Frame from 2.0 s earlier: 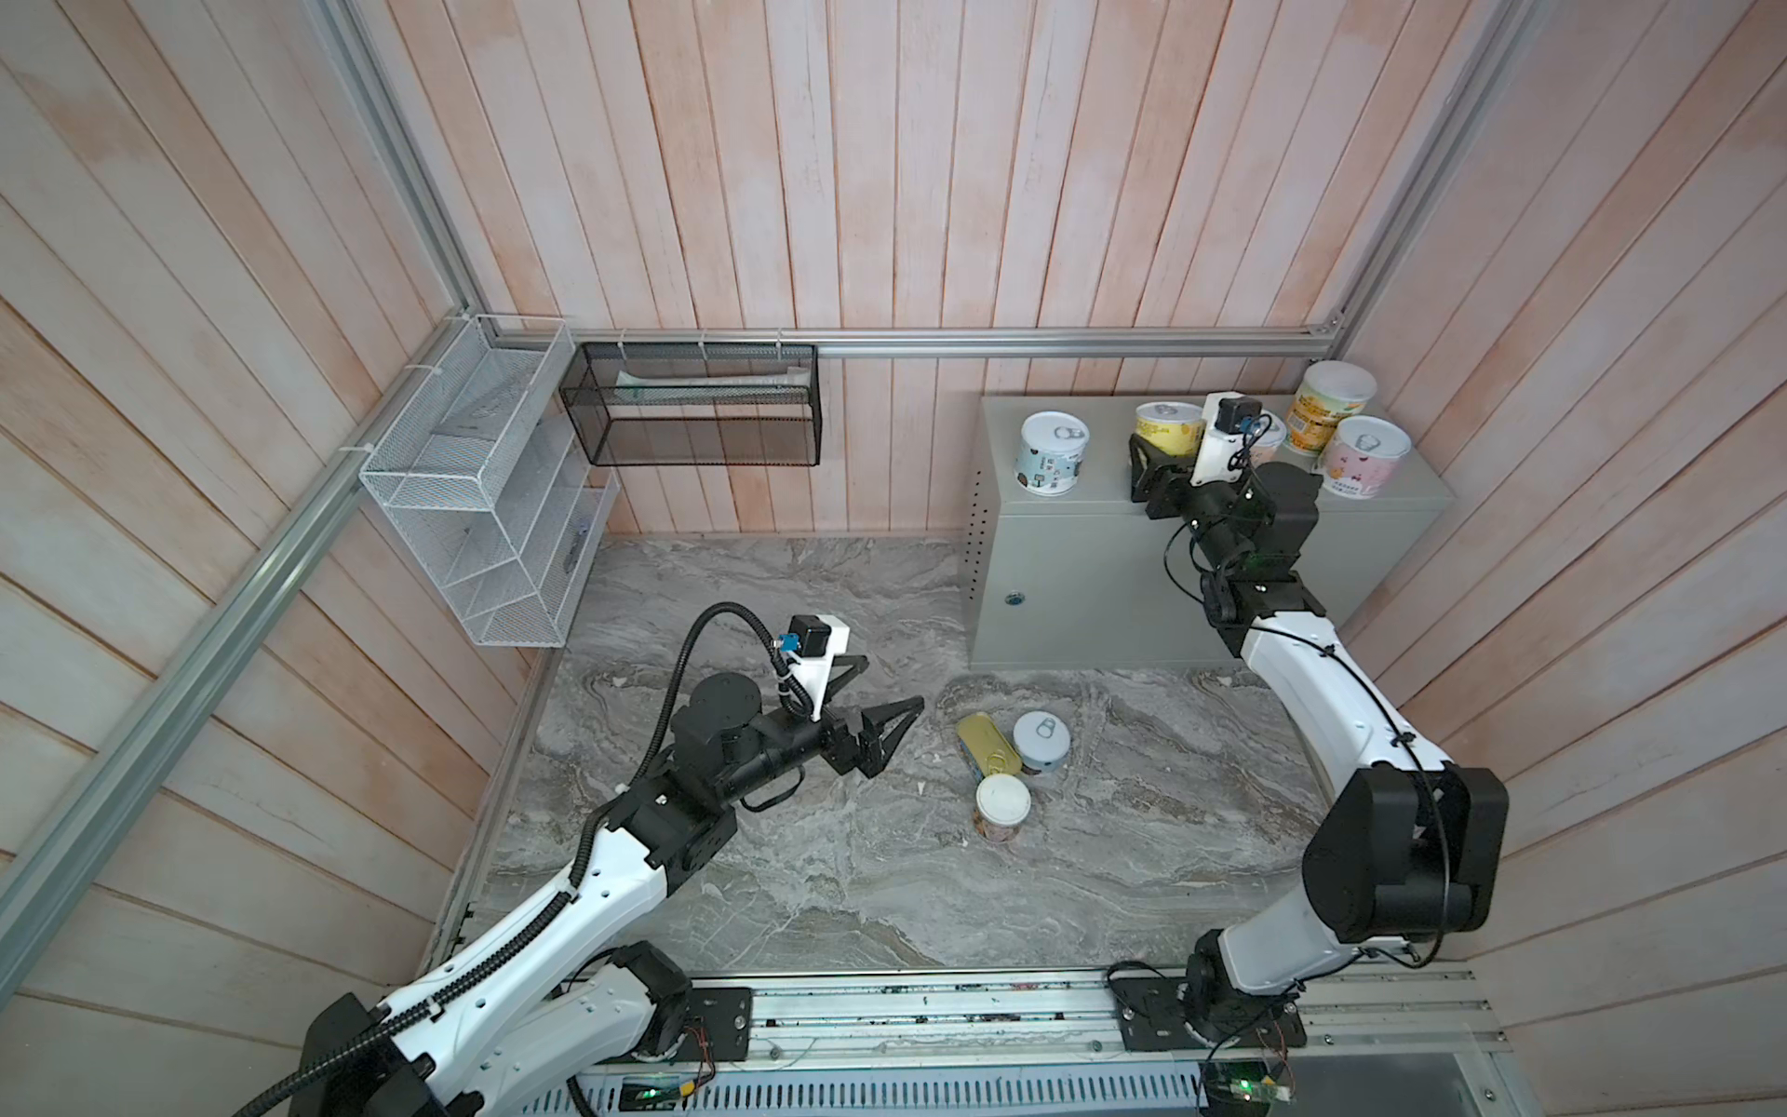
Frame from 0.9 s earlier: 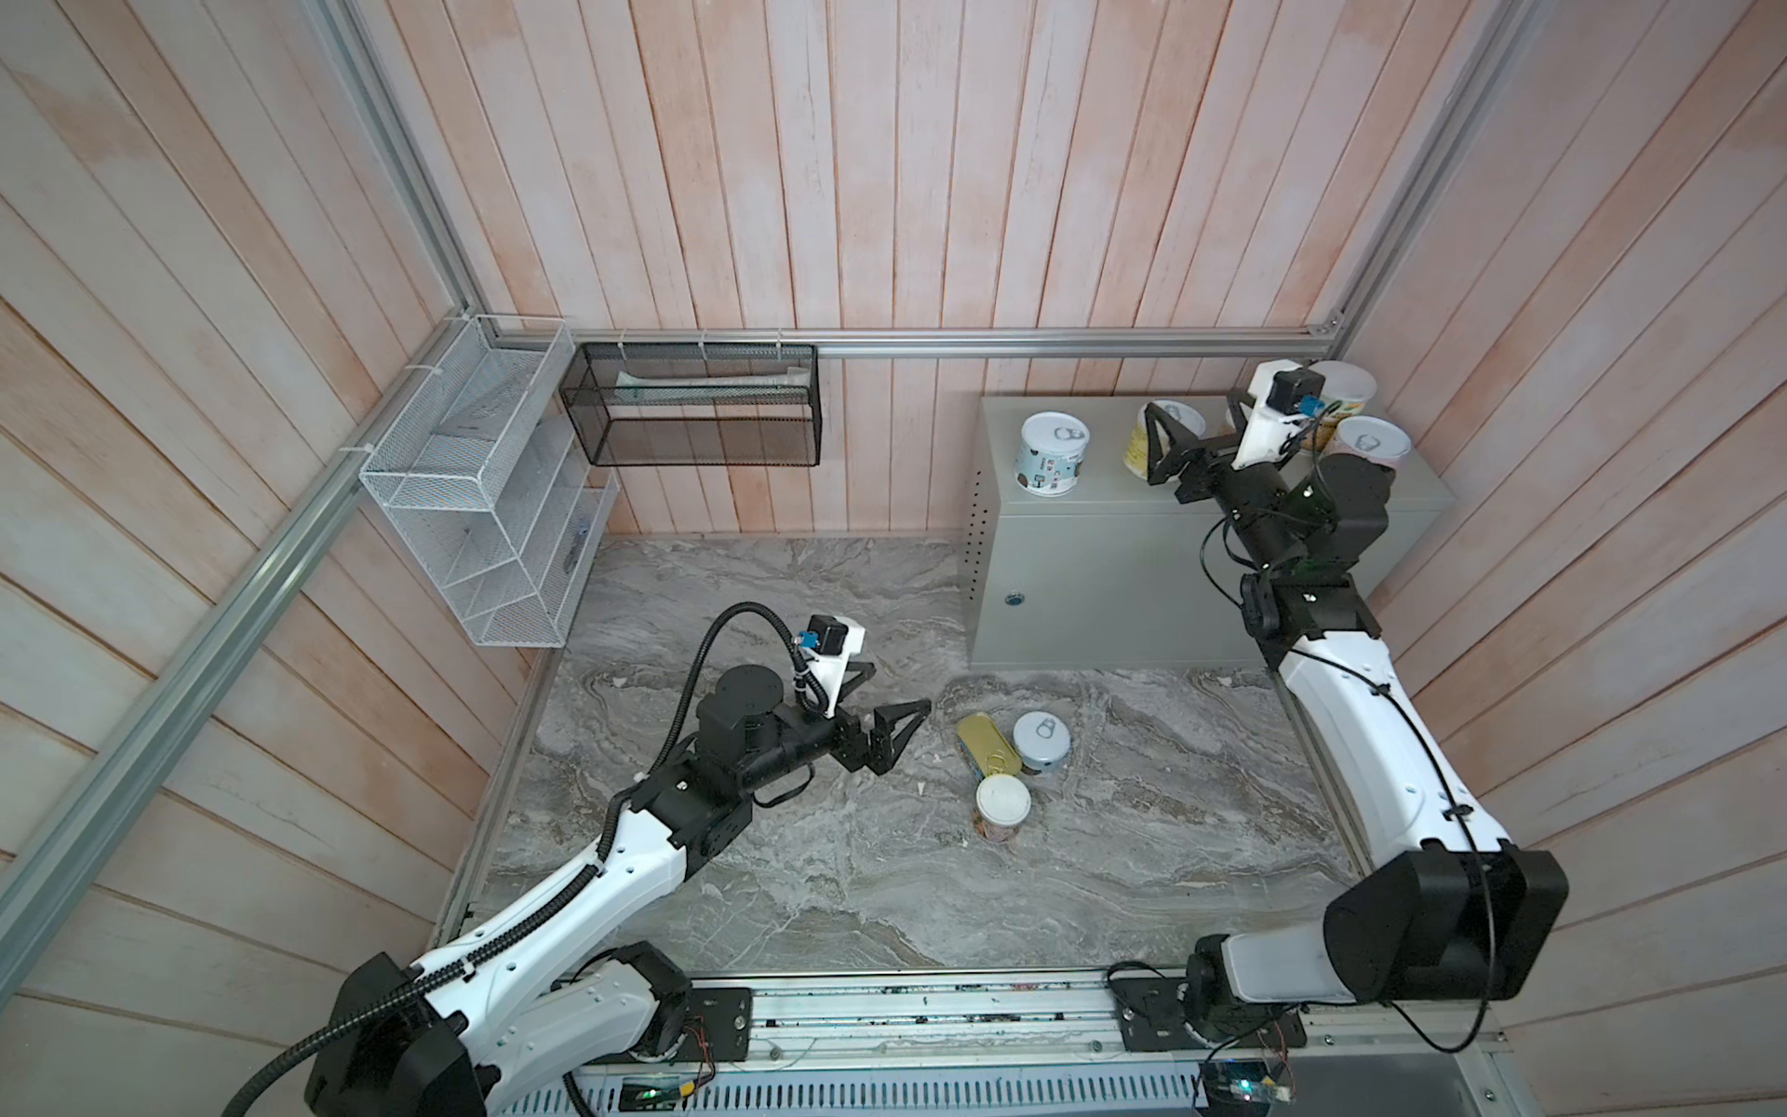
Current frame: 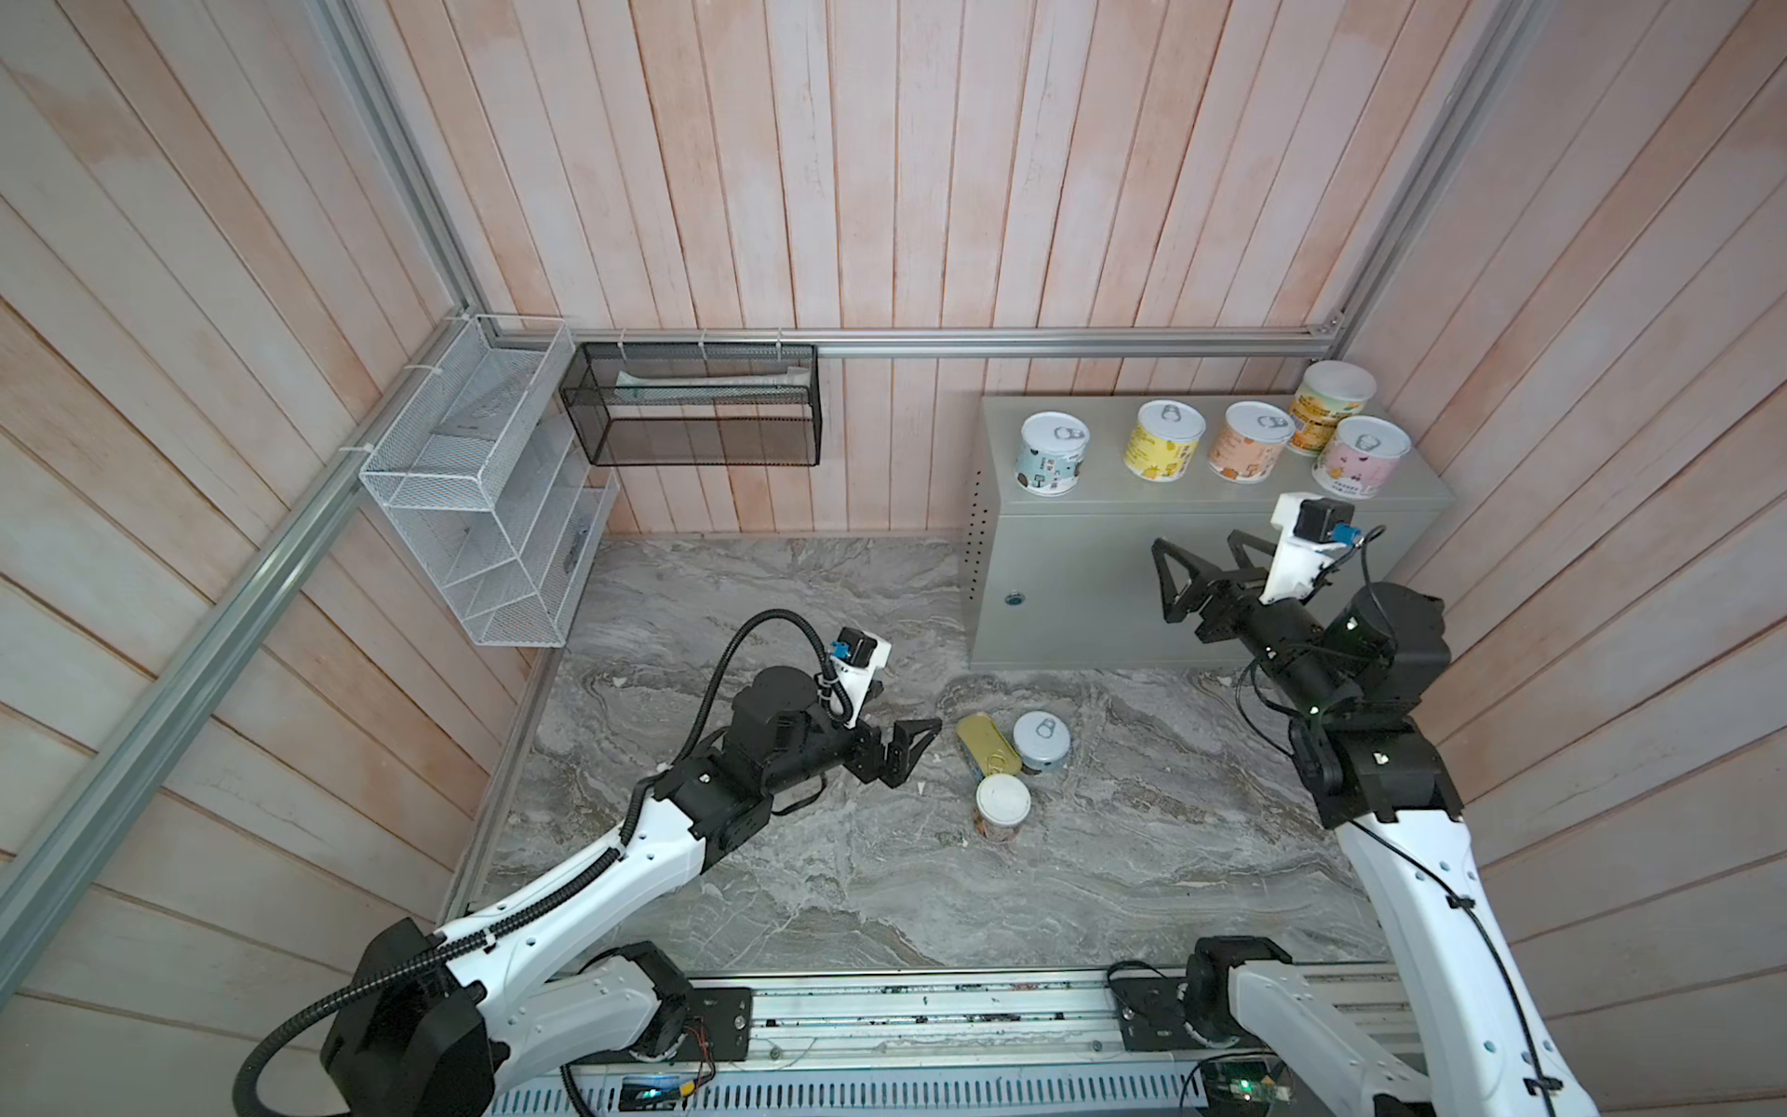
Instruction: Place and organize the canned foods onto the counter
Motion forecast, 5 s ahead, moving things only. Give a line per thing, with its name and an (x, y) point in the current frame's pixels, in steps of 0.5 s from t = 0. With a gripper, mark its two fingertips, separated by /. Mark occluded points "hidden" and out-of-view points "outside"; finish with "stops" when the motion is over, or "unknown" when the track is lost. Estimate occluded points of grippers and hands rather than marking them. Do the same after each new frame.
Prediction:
orange can with white lid: (1002, 807) (1002, 807) (1002, 807) (1002, 807) (1002, 807) (1002, 807) (1002, 804) (994, 795) (974, 779) (953, 763) (951, 752)
robot's left gripper: (883, 688)/(939, 726) (890, 706)/(946, 745) (887, 712)/(943, 748) (881, 713)/(938, 746) (943, 758)/(994, 803) (974, 773)/(1021, 818) (991, 784)/(1024, 817) (975, 778)/(1008, 809) (932, 722)/(967, 747) (936, 738)/(968, 767) (937, 736)/(968, 763)
robot's right gripper: (1157, 544)/(1229, 537) (1119, 628)/(1183, 622) (1032, 728)/(1091, 713) (1005, 796)/(1062, 780) (1048, 769)/(1106, 770) (1084, 759)/(1142, 775) (1089, 757)/(1147, 775) (1061, 766)/(1117, 772) (983, 792)/(1026, 765) (953, 800)/(982, 749) (938, 792)/(966, 742)

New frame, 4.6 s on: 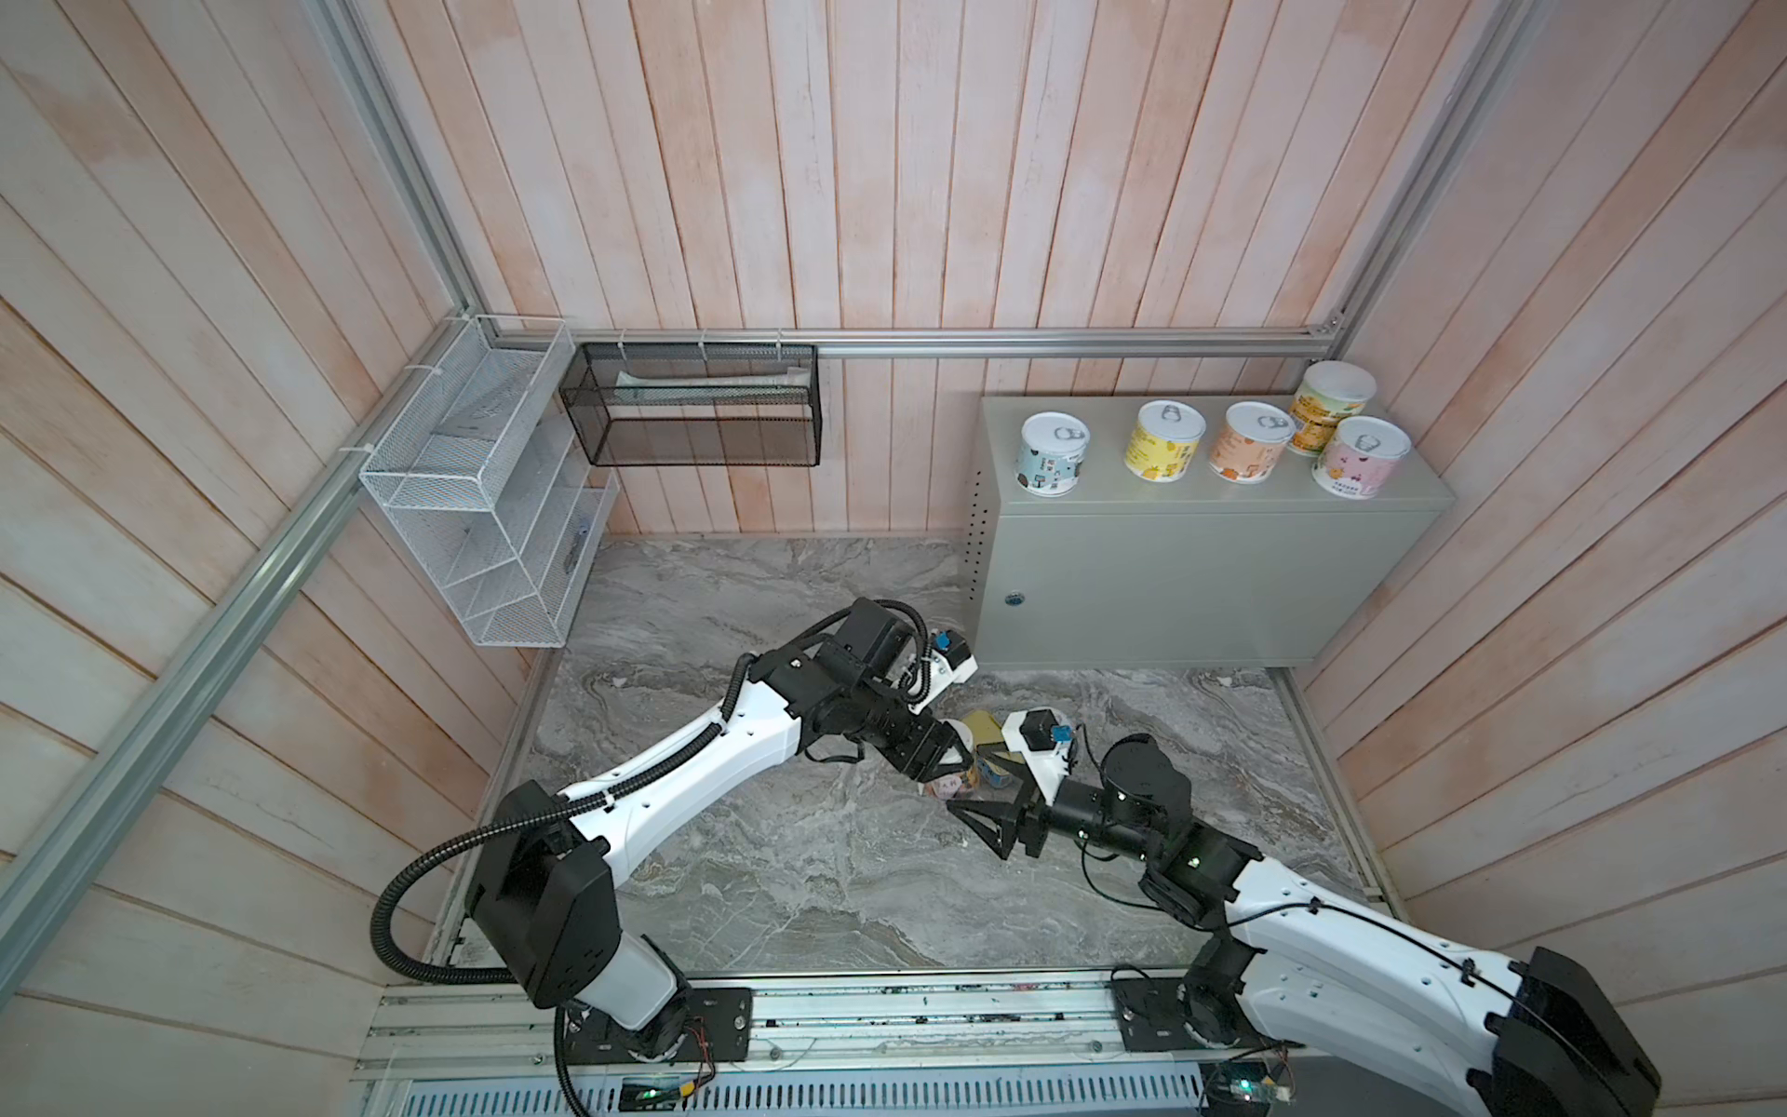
orange can with white lid: (949, 760) (952, 750) (954, 741) (969, 725) (1023, 678) (1124, 570) (1185, 486) (1193, 470) (1191, 461) stops
robot's left gripper: (936, 736)/(968, 764) (939, 734)/(969, 762) (944, 726)/(974, 753) (943, 713)/(989, 750) (922, 694)/(972, 732) (897, 683)/(948, 722) stops
robot's right gripper: (949, 803)/(978, 751) (937, 789)/(964, 740) (937, 770)/(962, 731) (946, 746)/(975, 714) (984, 715)/(1021, 690) (1091, 585)/(1141, 570) (1151, 494)/(1207, 487) (1156, 477)/(1209, 474) (1162, 462)/(1215, 460) (1159, 453)/(1212, 451) (1163, 461)/(1243, 455)

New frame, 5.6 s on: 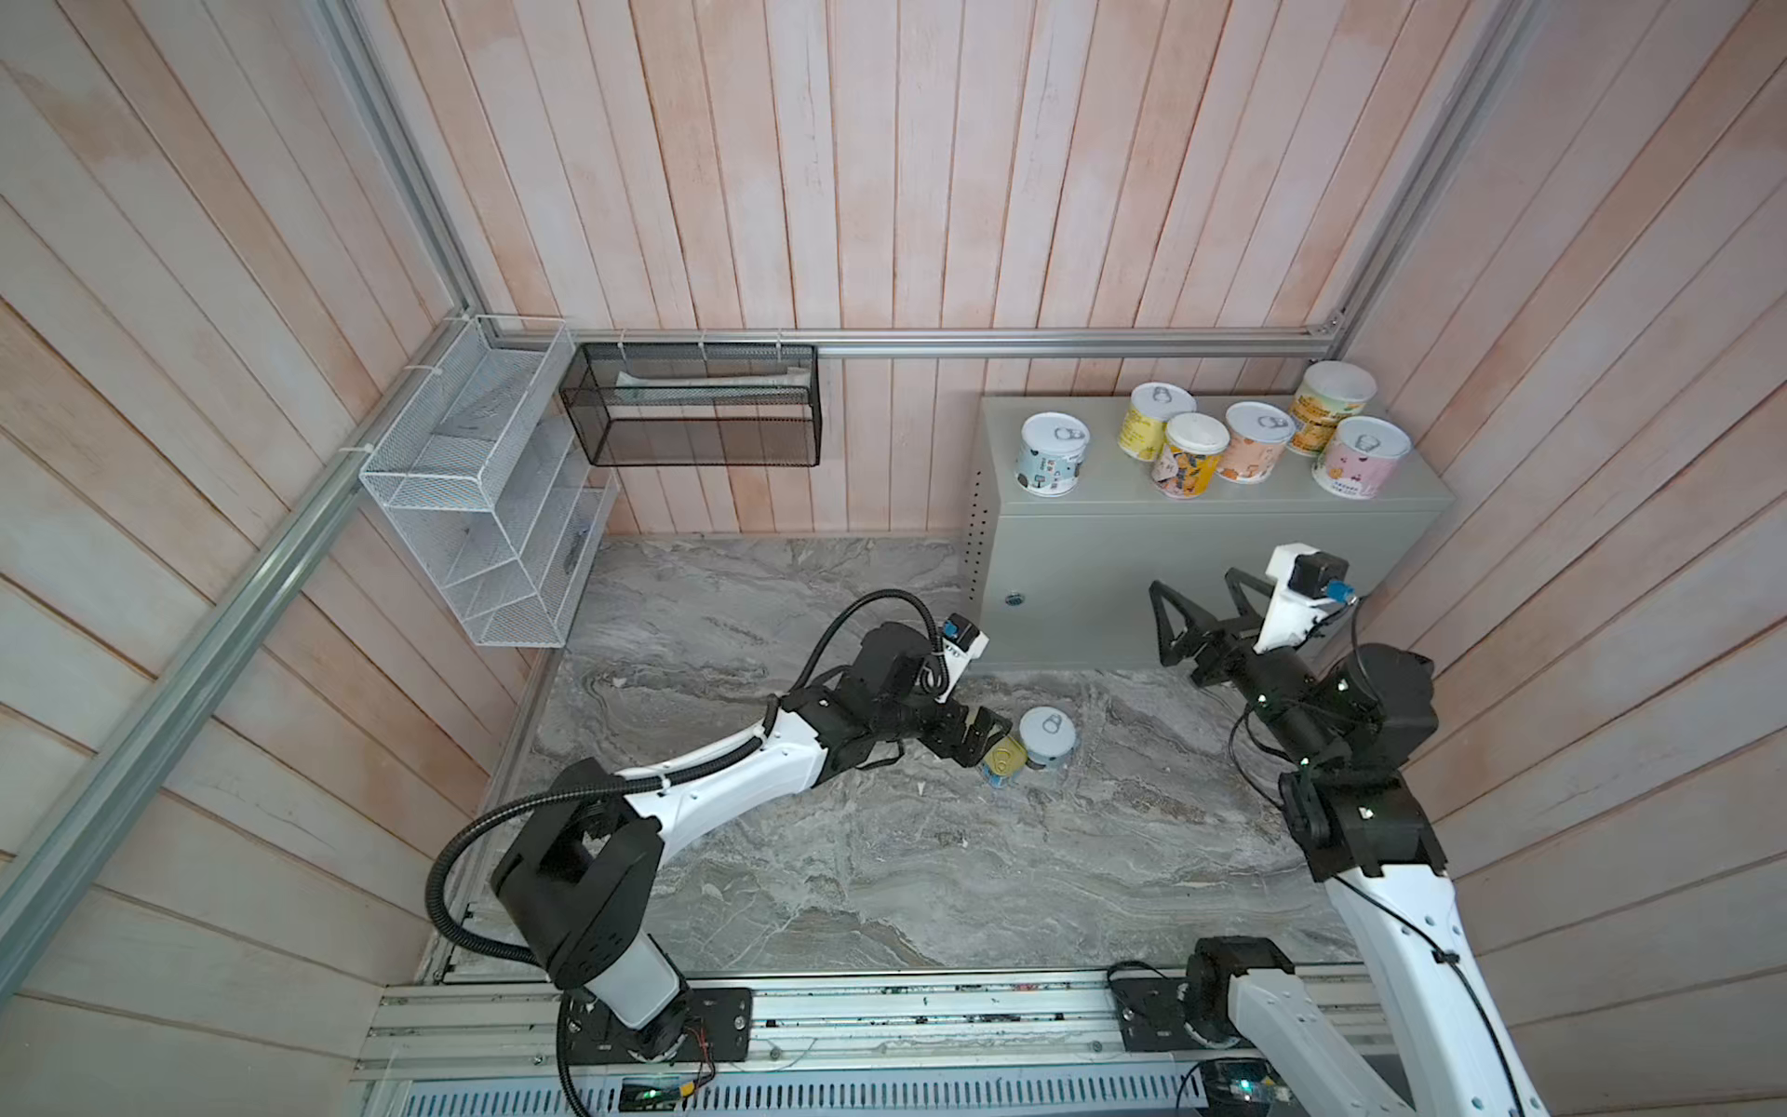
pale blue and brown can: (1047, 737) (1047, 737) hidden hidden hidden hidden hidden hidden hidden hidden (935, 695)
robot's left gripper: (957, 691)/(1009, 729) (1007, 690)/(1057, 732) (1039, 706)/(1089, 750) (1034, 699)/(1085, 743) (1018, 698)/(1071, 742) (1027, 694)/(1080, 737) (1026, 693)/(1078, 736) (997, 697)/(1049, 739) (946, 689)/(1002, 724) (923, 673)/(981, 704) (908, 661)/(966, 688)
robot's right gripper: (1156, 585)/(1227, 574) (1162, 659)/(1227, 655) (1168, 664)/(1232, 666) (1152, 669)/(1213, 670) (1125, 689)/(1180, 689) (1113, 703)/(1168, 710) (1106, 709)/(1158, 715) (1107, 709)/(1160, 714) (1106, 708)/(1157, 713) (1090, 723)/(1135, 726) (1082, 727)/(1125, 728)

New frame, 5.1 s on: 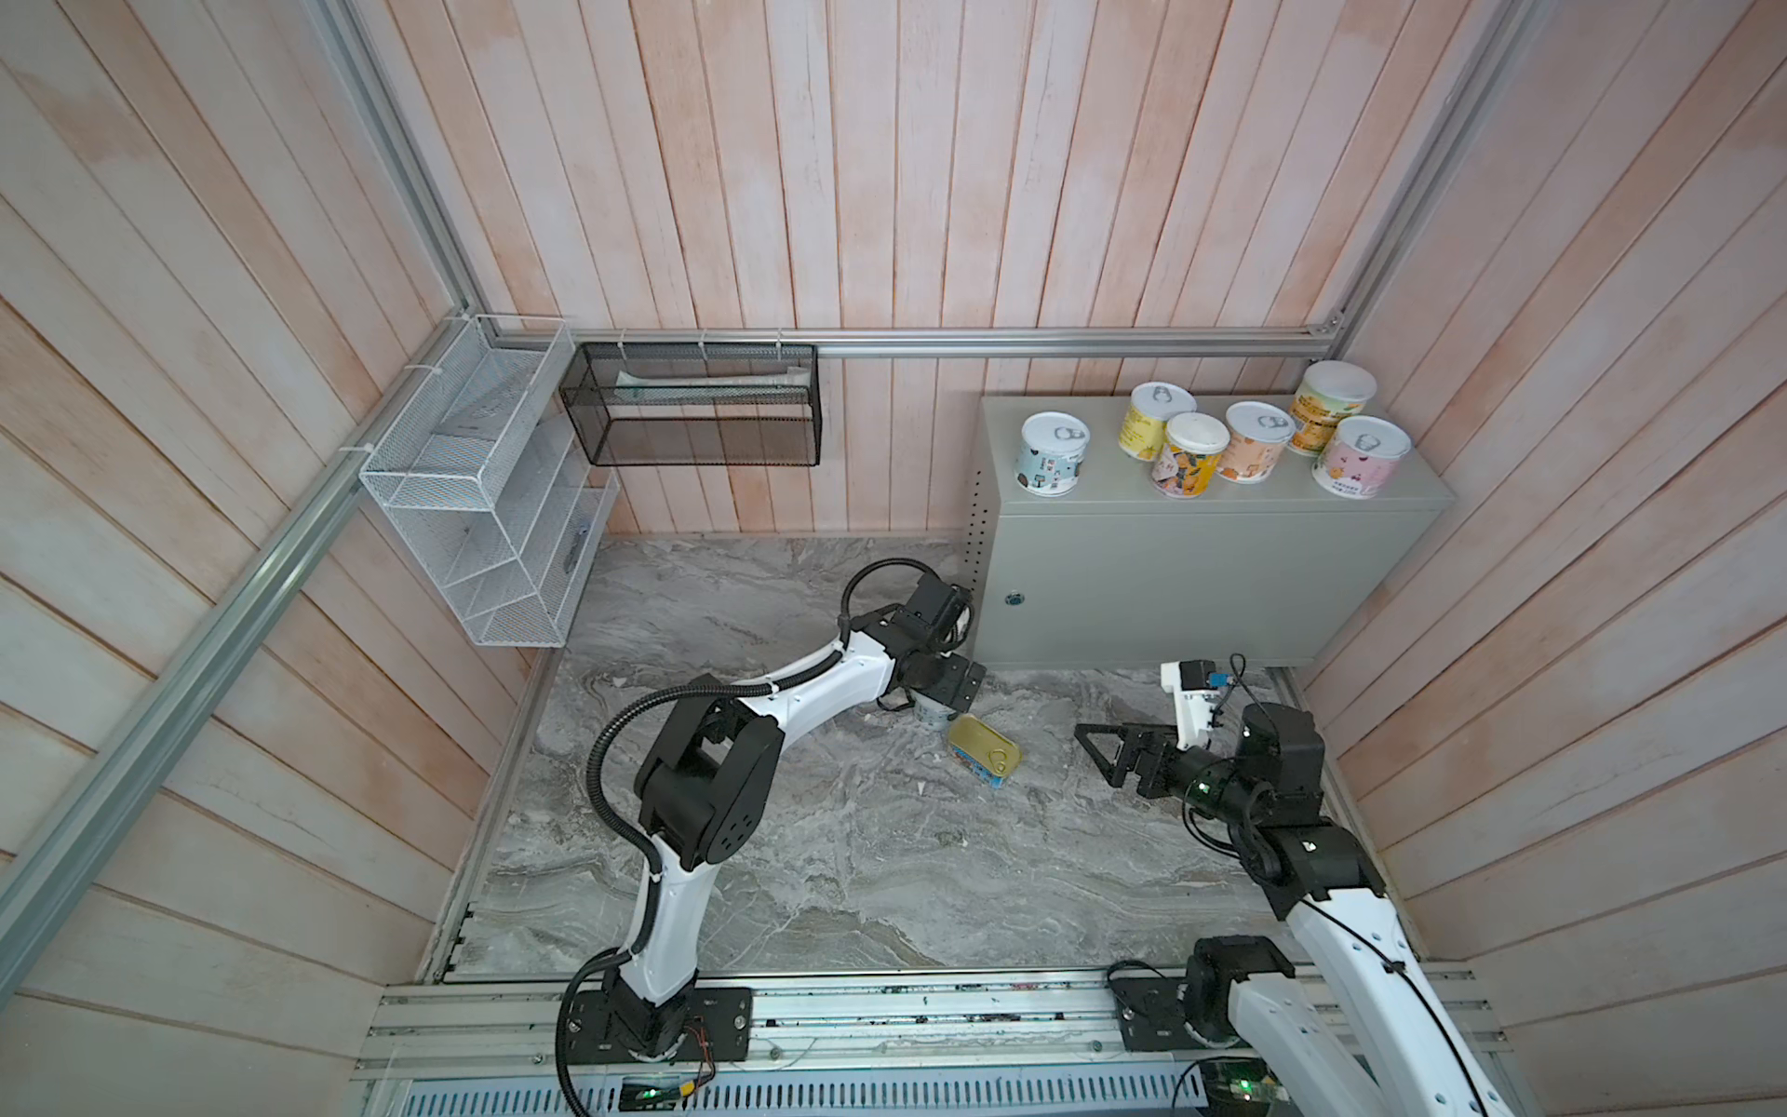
pale blue and brown can: (935, 695) (927, 694) (914, 686) (909, 683) (916, 692) (916, 701) (919, 697) (919, 693) (935, 687) (1051, 617) (1149, 539)
robot's left gripper: (915, 662)/(972, 689) (918, 673)/(965, 696) (899, 669)/(940, 687) (892, 653)/(937, 667) (901, 669)/(945, 681) (902, 685)/(945, 697) (904, 685)/(946, 694) (894, 676)/(948, 686) (859, 662)/(912, 664) (825, 653)/(882, 664) (829, 652)/(885, 665)
robot's right gripper: (1079, 729)/(1122, 729) (1068, 734)/(1112, 734) (1016, 740)/(1061, 718) (953, 773)/(993, 724) (932, 749)/(971, 697) (906, 727)/(942, 674) (897, 723)/(927, 676) (897, 716)/(923, 677) (912, 701)/(943, 665) (1019, 641)/(1068, 615) (1134, 525)/(1198, 517)

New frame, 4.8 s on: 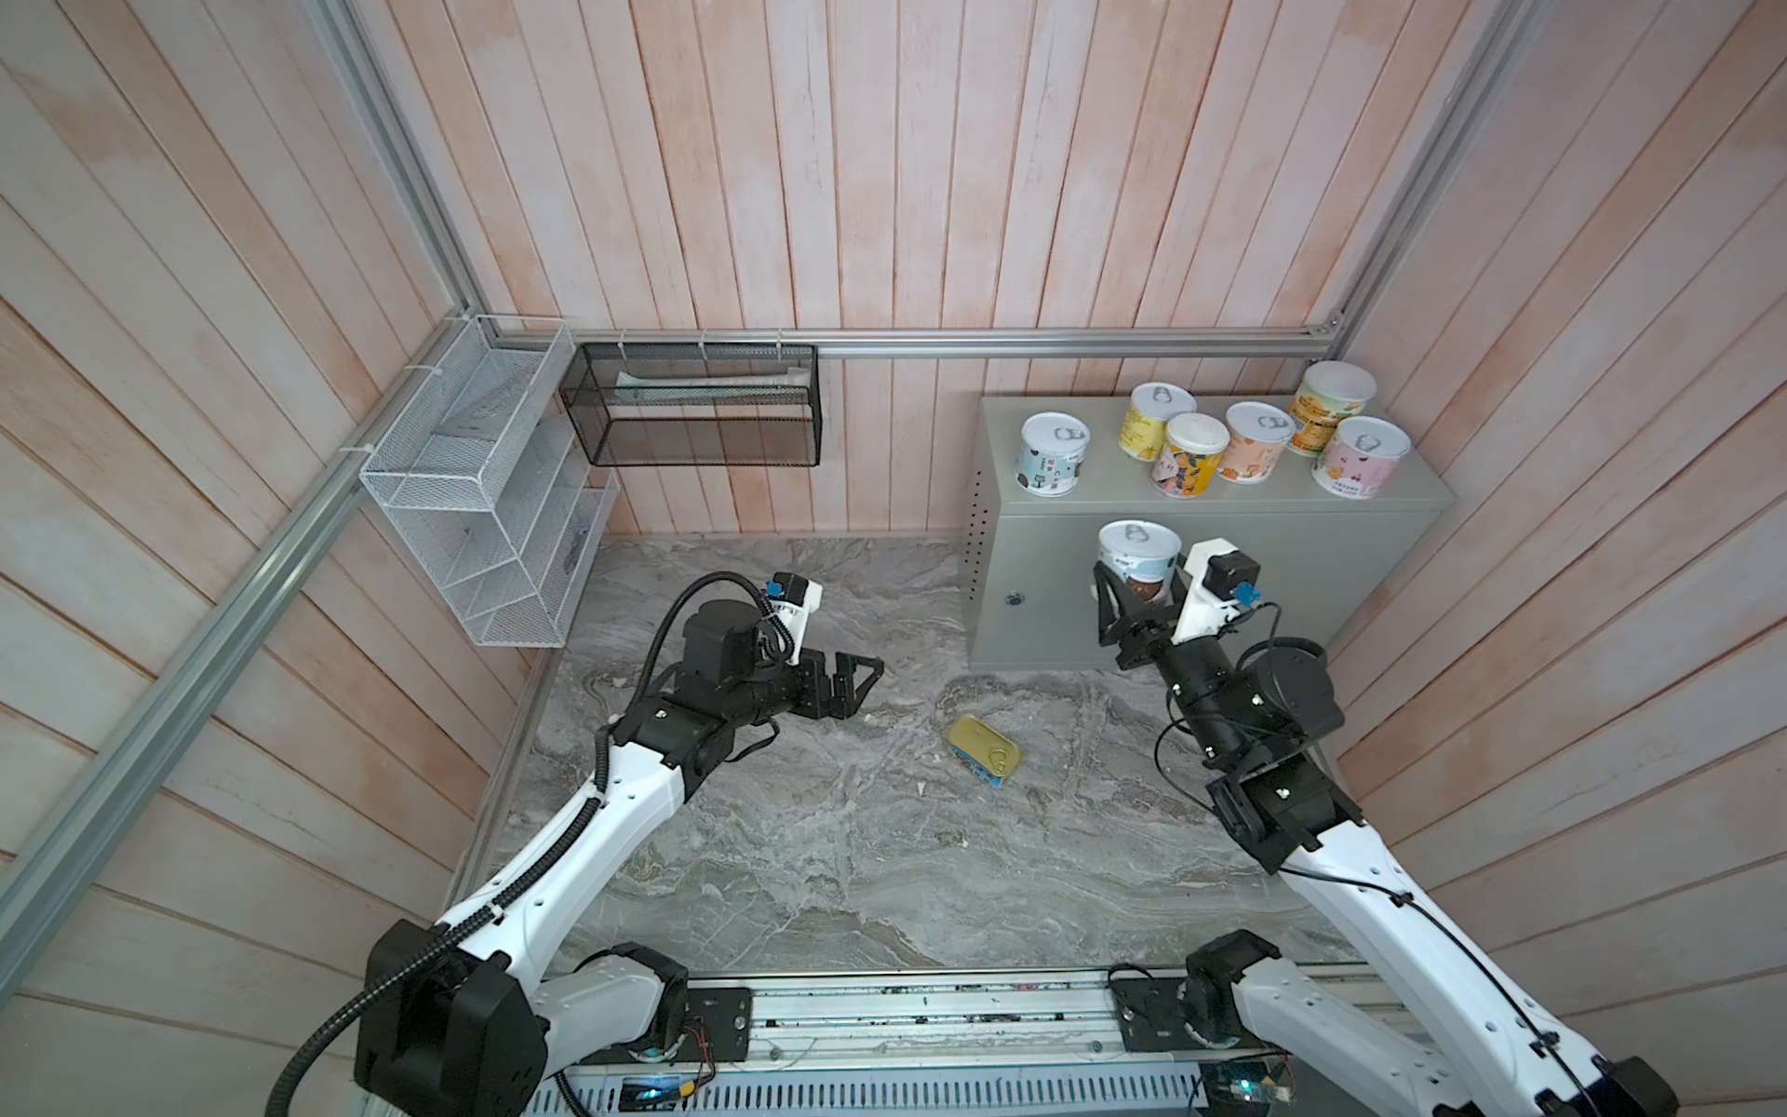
orange can with white lid: (1189, 452) (1189, 452) (1191, 450) (1200, 446) (1213, 439) stops
pale blue and brown can: (1136, 561) (1167, 505) (1159, 487) (1161, 475) (1168, 466) stops
robot's left gripper: (826, 657)/(881, 668) (840, 656)/(895, 671) (844, 659)/(899, 673) (847, 661)/(903, 676) (852, 667)/(907, 681) (858, 673)/(914, 687) (858, 679)/(915, 693) (895, 697)/(950, 724) (906, 703)/(956, 739) (883, 674)/(941, 708) (867, 678)/(927, 709)
robot's right gripper: (1100, 563)/(1160, 550) (1131, 504)/(1195, 496) (1123, 482)/(1184, 472) (1134, 467)/(1193, 461) (1144, 452)/(1204, 447) (1134, 442)/(1209, 435) (1153, 446)/(1238, 434) (1160, 535)/(1238, 530) (1113, 624)/(1174, 619) (1004, 723)/(1055, 701) (972, 752)/(1013, 725)

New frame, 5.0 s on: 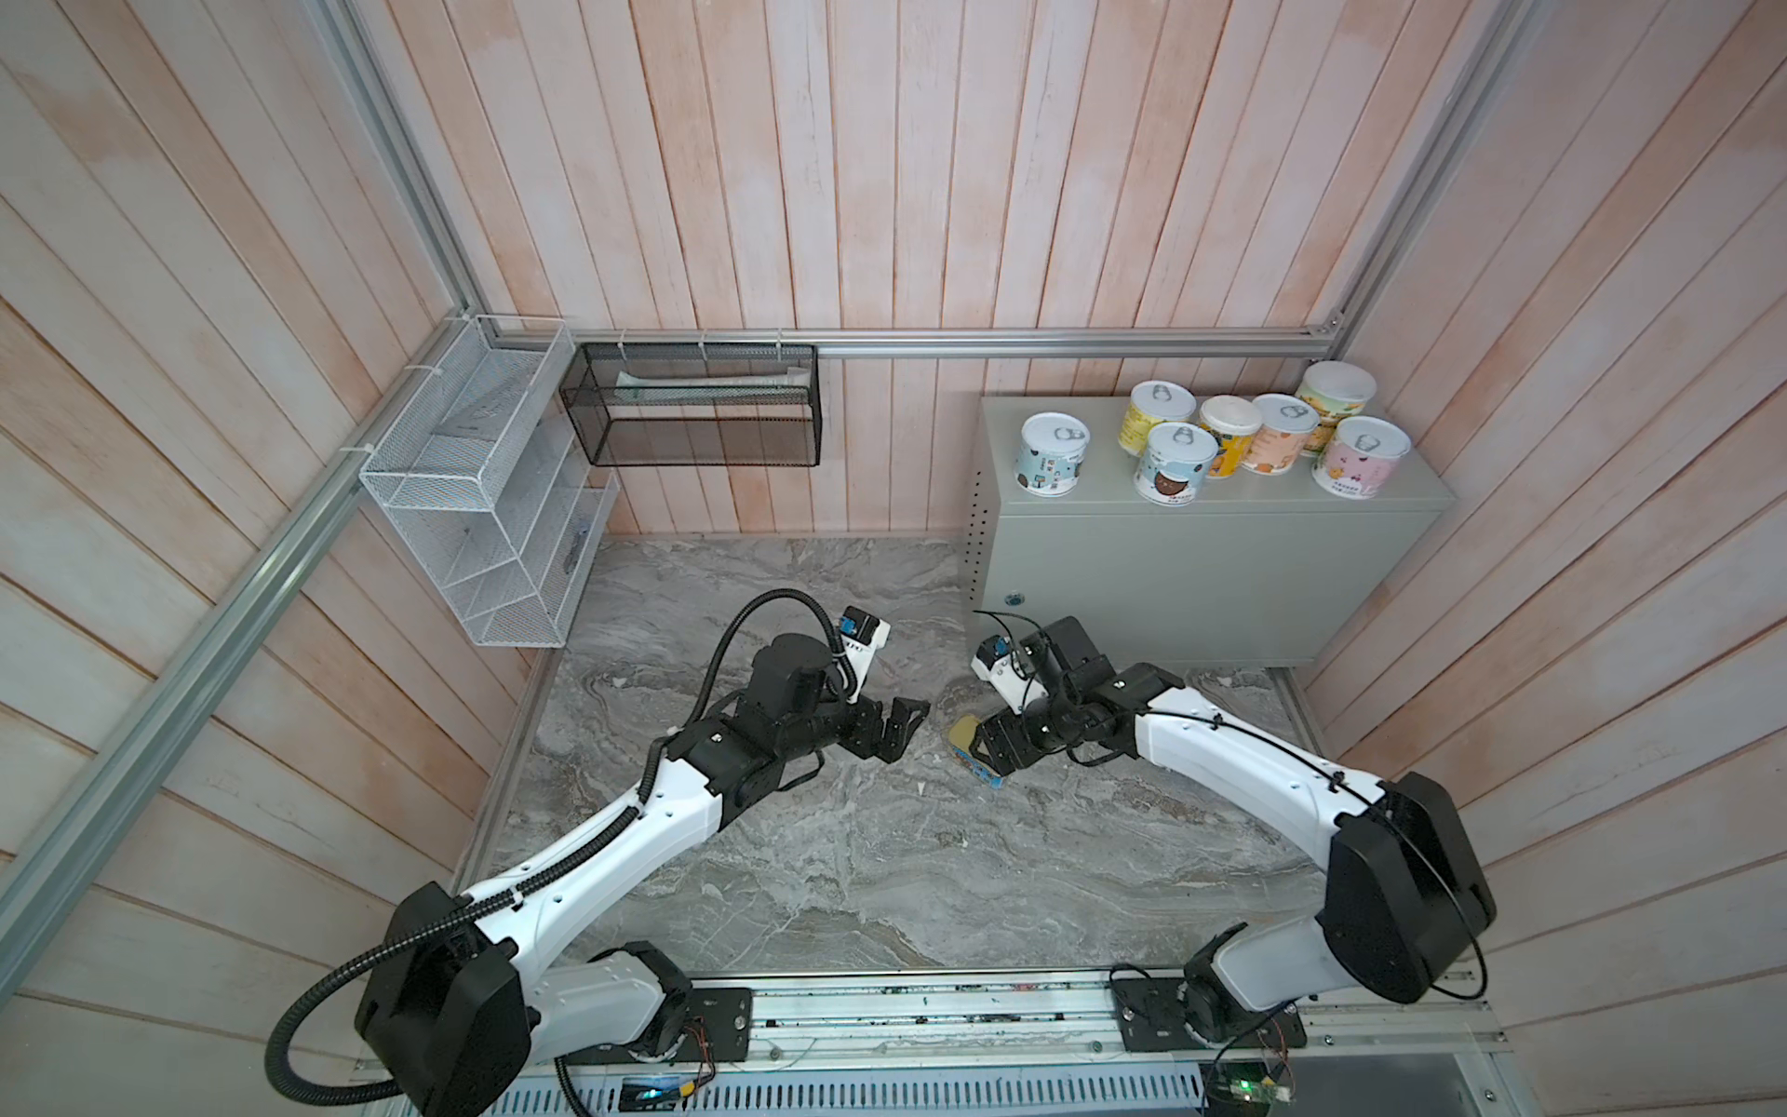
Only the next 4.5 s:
gold and blue rectangular tin: (983, 748) (983, 748) (983, 748) (981, 745) (979, 742) (983, 730) (1056, 639) (1117, 540) (1128, 464) (1123, 471)
robot's right gripper: (972, 752)/(1013, 725) (962, 759)/(998, 732) (968, 761)/(997, 738) (969, 758)/(996, 735) (967, 756)/(994, 731) (969, 754)/(995, 731) (1036, 661)/(1074, 642) (1109, 537)/(1155, 524) (1104, 476)/(1149, 465) (1094, 465)/(1146, 451)

